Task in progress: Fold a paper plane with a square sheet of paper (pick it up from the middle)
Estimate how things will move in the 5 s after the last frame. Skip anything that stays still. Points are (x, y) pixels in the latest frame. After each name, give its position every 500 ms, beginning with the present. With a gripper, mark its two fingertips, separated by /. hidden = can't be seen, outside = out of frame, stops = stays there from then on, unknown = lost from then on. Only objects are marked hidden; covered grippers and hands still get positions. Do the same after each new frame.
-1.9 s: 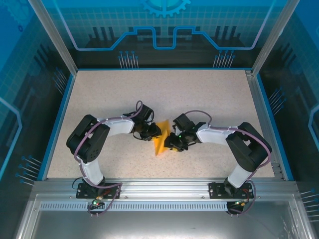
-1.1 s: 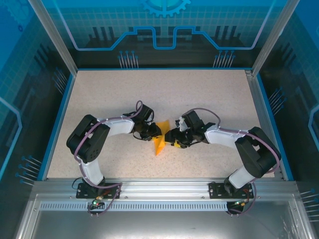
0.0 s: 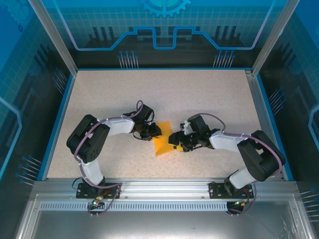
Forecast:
robot's left gripper: (157, 138)/(160, 136) (157, 138)/(160, 136) (156, 138)/(160, 136) (157, 139)/(167, 140) (166, 148)/(176, 155) (165, 147)/(170, 151) (167, 148)/(168, 149) (164, 144)/(165, 144) (163, 141)/(164, 141) (161, 142)/(161, 142) (160, 142)/(161, 142)
robot's right gripper: (168, 143)/(174, 147) (166, 141)/(171, 145) (167, 138)/(168, 139) (167, 137)/(168, 137) (167, 136)/(167, 137) (167, 137)/(168, 137) (167, 137)/(168, 137) (172, 130)/(177, 134) (176, 134)/(178, 135) (174, 139)/(175, 139) (174, 141)/(175, 142)

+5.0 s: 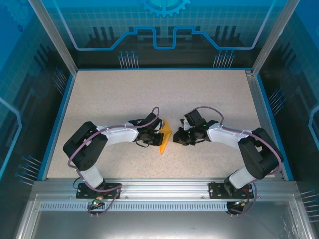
robot's right gripper: (174, 141)/(175, 142) (174, 143)/(175, 143) (173, 144)/(174, 144) (173, 144)/(174, 145) (170, 144)/(171, 144) (161, 150)/(162, 151) (159, 150)/(160, 151) (159, 152)/(160, 152) (165, 144)/(166, 145) stops

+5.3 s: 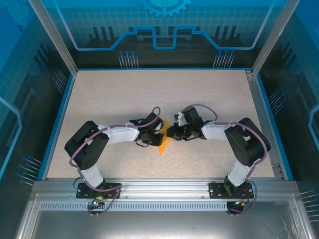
robot's left gripper: (158, 142)/(159, 143) (159, 142)/(159, 143) (159, 142)/(159, 143) (159, 142)/(159, 143) (159, 142)/(159, 142) (159, 142)/(159, 142) (156, 142)/(160, 143) (154, 139)/(158, 138) (162, 145)/(165, 144) (161, 150)/(163, 149) (161, 150)/(162, 150)

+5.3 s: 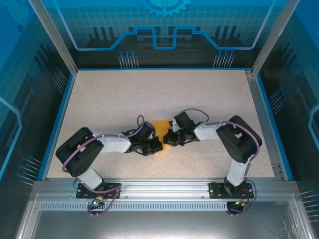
robot's left gripper: (161, 150)/(162, 150) (161, 150)/(161, 150) (160, 150)/(161, 150) (157, 152)/(159, 152) (157, 149)/(159, 148) (158, 153)/(161, 151) (157, 155)/(159, 154) (149, 157)/(152, 155) (157, 146)/(160, 145) stops
robot's right gripper: (164, 143)/(164, 143) (171, 135)/(171, 135) (168, 131)/(168, 131) (163, 142)/(163, 142) (163, 142)/(163, 142) (163, 142)/(163, 142) (163, 142)/(163, 142) (163, 143)/(163, 143) (171, 135)/(174, 137) (171, 138)/(175, 140) (168, 137)/(172, 139)

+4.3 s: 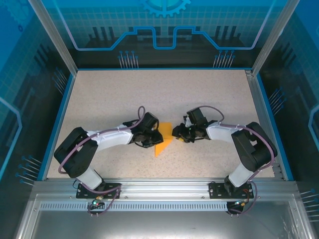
robot's left gripper: (158, 142)/(161, 141) (156, 145)/(158, 144) (156, 145)/(158, 144) (155, 142)/(159, 141) (151, 144)/(157, 142) (157, 145)/(165, 146) (154, 143)/(163, 143) (156, 146)/(166, 148) (153, 146)/(164, 148) stops
robot's right gripper: (173, 135)/(177, 138) (170, 138)/(174, 140) (166, 135)/(170, 137) (164, 130)/(166, 132) (167, 130)/(167, 131) (172, 131)/(172, 131) (166, 127)/(167, 127) stops

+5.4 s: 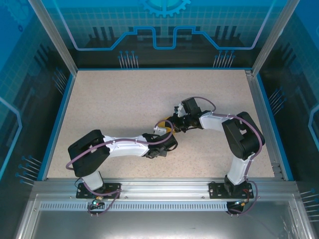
robot's right gripper: (164, 127)/(166, 128) (164, 127)/(166, 128) (165, 127)/(167, 129) (165, 127)/(167, 129) (171, 122)/(178, 126) (175, 132)/(178, 133) (165, 137)/(166, 137) (161, 135)/(162, 135) (162, 135)/(162, 135) (160, 131)/(161, 132) (160, 131)/(161, 131)

